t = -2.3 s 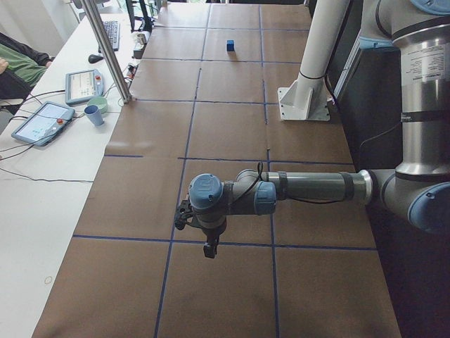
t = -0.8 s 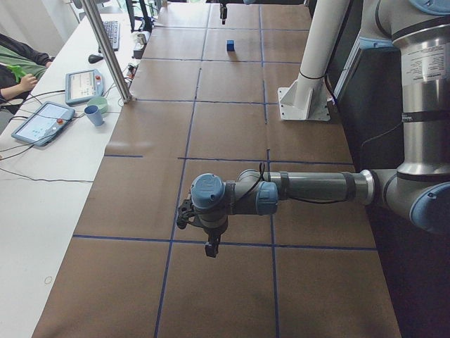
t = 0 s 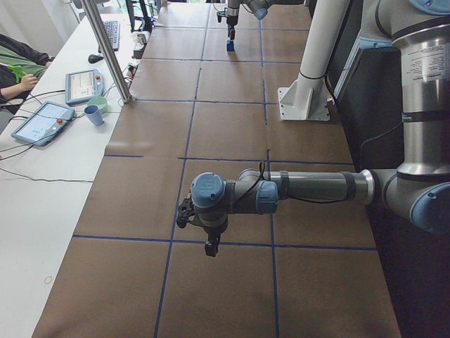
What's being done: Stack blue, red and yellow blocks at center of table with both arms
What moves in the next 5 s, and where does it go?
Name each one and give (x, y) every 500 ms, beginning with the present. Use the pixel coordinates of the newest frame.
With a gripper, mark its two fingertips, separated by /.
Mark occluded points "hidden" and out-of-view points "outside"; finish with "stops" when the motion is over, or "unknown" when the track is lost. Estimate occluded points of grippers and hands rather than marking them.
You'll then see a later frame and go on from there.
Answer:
blue block: (230, 46) (230, 46) (227, 52) (223, 61) (221, 74) (221, 93) (221, 96) (221, 99) stops
robot's left gripper: (215, 251)/(222, 226) (215, 251)/(222, 226) (215, 250)/(222, 225) (215, 250)/(222, 225) (215, 249)/(222, 224) (215, 249)/(222, 224) (215, 249)/(222, 224) (215, 249)/(222, 224) (213, 248)/(220, 223) (191, 234)/(202, 211) (181, 221)/(195, 200)
robot's right gripper: (231, 46)/(229, 39) (233, 49)/(231, 42) (231, 50)/(230, 46) (223, 56)/(223, 52) (222, 80)/(222, 75) (223, 98)/(224, 93) (222, 103)/(224, 97) (220, 102)/(221, 92) (201, 78)/(203, 70) (194, 41)/(193, 34) (211, 10)/(207, 4)

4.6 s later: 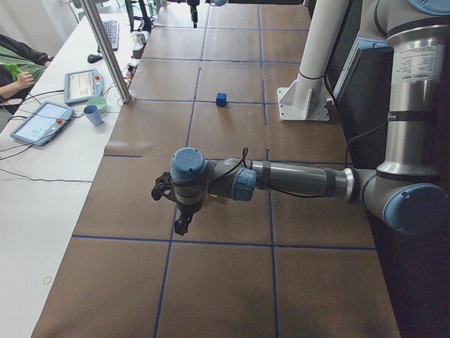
red block: hidden (197, 191) (197, 191) (197, 191) (197, 191) (197, 191) (197, 190) (194, 171) (200, 144) (209, 115) (217, 95)
robot's left gripper: (186, 231)/(198, 208) (182, 215)/(196, 195) (190, 193)/(202, 176) (185, 191)/(197, 175) (186, 193)/(198, 178) (190, 197)/(201, 182) (194, 196)/(203, 184) (192, 180)/(198, 171) (192, 146)/(194, 136) (204, 114)/(205, 106) (220, 99)/(221, 92)
robot's right gripper: (196, 30)/(194, 24) (217, 6)/outside (229, 3)/outside stops

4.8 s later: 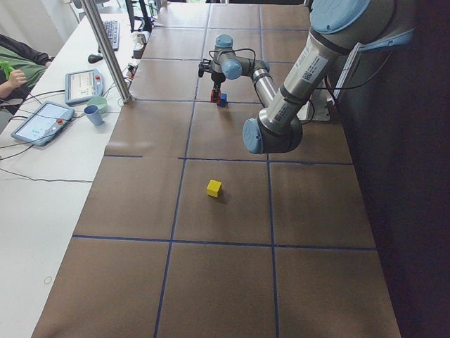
red block: (215, 96) (220, 93) stops
robot's left gripper: (215, 102)/(216, 95) (223, 97)/(224, 91) (223, 96)/(225, 90) (222, 97)/(224, 91) (222, 97)/(224, 91) (221, 97)/(223, 91) (219, 96)/(221, 90) (219, 97)/(221, 90) (219, 97)/(221, 88) (213, 95)/(216, 84) (202, 115)/(209, 103)

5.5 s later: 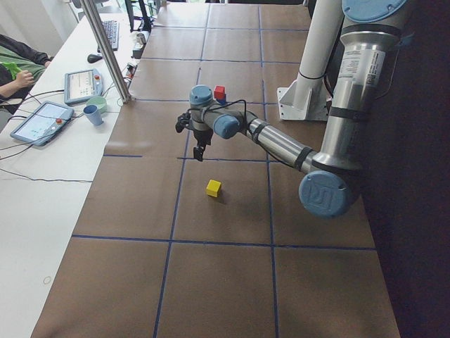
yellow block: (214, 188) (214, 188) (214, 188) (214, 187) (213, 182) (213, 178) (213, 151) (214, 115) (215, 80) (217, 83) (219, 84)
robot's left gripper: (201, 159)/(209, 144) (212, 192)/(219, 175) (211, 195)/(218, 178) (212, 193)/(218, 177) (214, 195)/(220, 180) (213, 189)/(217, 179) (206, 161)/(209, 152) (207, 115)/(210, 107) (214, 87)/(216, 80) (218, 87)/(219, 80) (219, 90)/(220, 83)

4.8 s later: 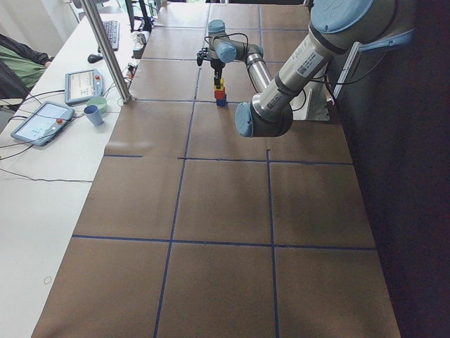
robot's left gripper: (219, 89)/(220, 83) (219, 90)/(220, 84) (219, 90)/(220, 83) (216, 88)/(218, 76) (198, 113)/(205, 100) (178, 174)/(188, 157) (192, 229)/(200, 206) (205, 246)/(212, 221) stops

